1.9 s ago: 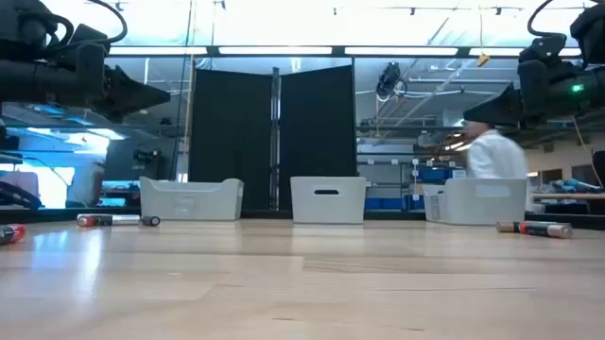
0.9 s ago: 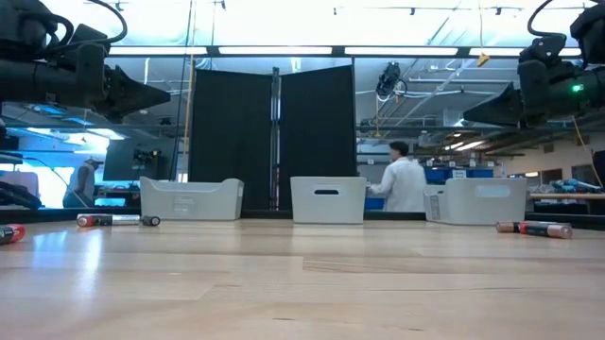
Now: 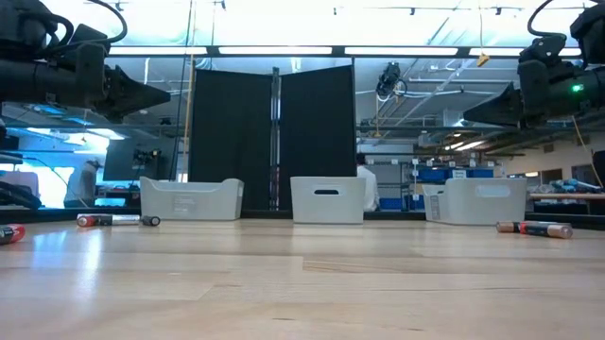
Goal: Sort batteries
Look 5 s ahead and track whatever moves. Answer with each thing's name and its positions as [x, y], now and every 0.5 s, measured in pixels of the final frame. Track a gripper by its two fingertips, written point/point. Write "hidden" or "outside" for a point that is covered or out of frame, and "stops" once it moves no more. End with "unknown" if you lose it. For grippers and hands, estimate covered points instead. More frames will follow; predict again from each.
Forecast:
robot's left gripper: [169, 98]/[169, 98] [169, 98]/[169, 98] [170, 91]/[170, 91] [171, 90]/[171, 89] [190, 71]/[189, 70] [197, 60]/[197, 59] [196, 49]/[195, 48] [195, 43]/[194, 42] [200, 65]/[199, 64] [150, 66]/[149, 64] outside

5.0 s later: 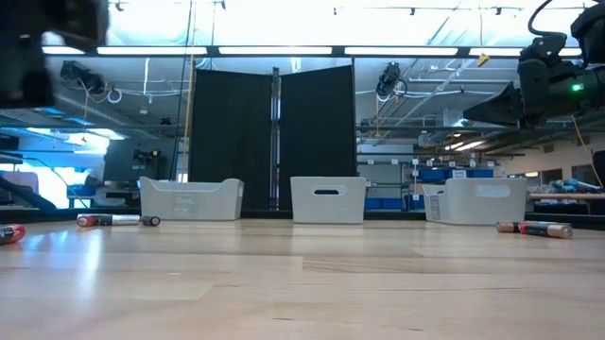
copper and black battery: hidden hidden hidden hidden hidden hidden hidden [159, 115] [208, 120] [219, 151] hidden
robot's left gripper: outside outside outside outside outside outside outside [190, 106]/[190, 105] [234, 115]/[235, 115] [213, 152]/[215, 152] [199, 189]/[201, 190]

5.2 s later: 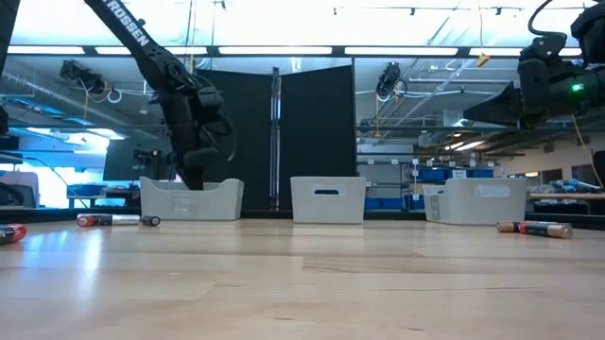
robot's left gripper: [197, 194]/[198, 194] [196, 213]/[196, 214] [200, 190]/[203, 191] [238, 139]/[240, 138] [259, 108]/[259, 105] [251, 102]/[251, 98] stops
robot's right gripper: [464, 116]/[464, 117] [464, 116]/[464, 117] [464, 116]/[464, 117] [464, 116]/[464, 117] [464, 114]/[464, 115] [464, 74]/[464, 75] [452, 81]/[452, 81] [433, 91]/[433, 91] [439, 91]/[439, 91] [452, 94]/[452, 95] [463, 101]/[463, 101]

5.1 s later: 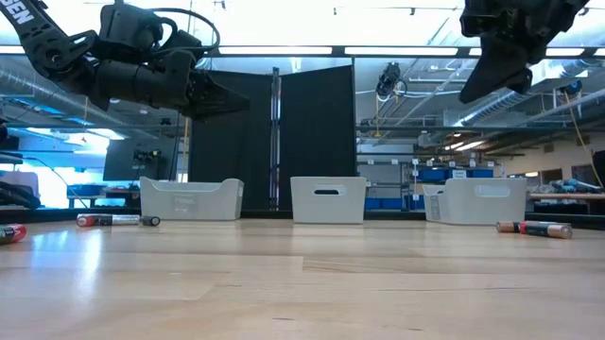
silver-blue battery: [541, 226] [541, 226] [541, 226] [541, 226] [541, 226] [541, 226] [545, 226] [553, 225] [510, 196] [454, 161] hidden
robot's right gripper: [465, 101]/[465, 101] [481, 118]/[481, 119] [550, 161]/[552, 162] [549, 173]/[559, 173] [540, 207]/[556, 206] [521, 218]/[536, 218] [535, 233]/[549, 233] [535, 230]/[540, 230] [452, 162]/[456, 163] [445, 162]/[449, 163] [456, 203]/[460, 202]

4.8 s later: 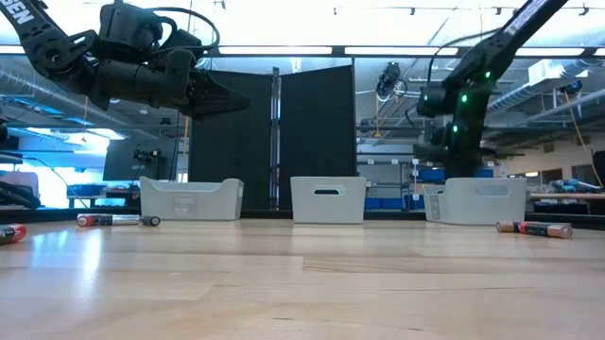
robot's left gripper: [250, 103]/[250, 101] [250, 104]/[250, 101] [250, 104]/[250, 101] [250, 103]/[250, 100] [250, 104]/[250, 101] [250, 105]/[250, 102] [248, 112]/[248, 109] [241, 126]/[241, 125] [235, 137]/[234, 136] [218, 144]/[217, 143] [221, 140]/[220, 140]
robot's right gripper: [454, 193]/[458, 193] [454, 211]/[458, 210] [448, 211]/[456, 211] [456, 176]/[458, 176] [454, 140]/[454, 140] [496, 124]/[497, 125] [500, 118]/[501, 119] [500, 118]/[501, 120] [491, 124]/[492, 125] [486, 127]/[486, 128] [531, 159]/[532, 159]

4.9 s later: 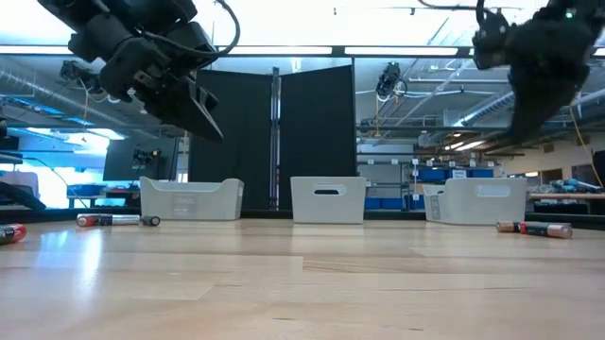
red-tipped battery: hidden hidden hidden hidden hidden hidden hidden [393, 168] [361, 151] [327, 114] [308, 112]
robot's left gripper: [219, 139]/[218, 139] [223, 143]/[222, 143] [222, 143]/[222, 143] [220, 146]/[219, 146] [220, 146]/[219, 146] [220, 146]/[220, 146] [220, 146]/[220, 146] [227, 141]/[226, 141] [222, 146]/[222, 145] [230, 132]/[230, 132] [232, 128]/[232, 128]
robot's right gripper: [517, 147]/[517, 147] [569, 198]/[568, 194] [580, 193]/[579, 195] outside outside outside outside [419, 173]/[419, 175] [335, 141]/[337, 142] [314, 102]/[316, 103] [297, 95]/[299, 96]

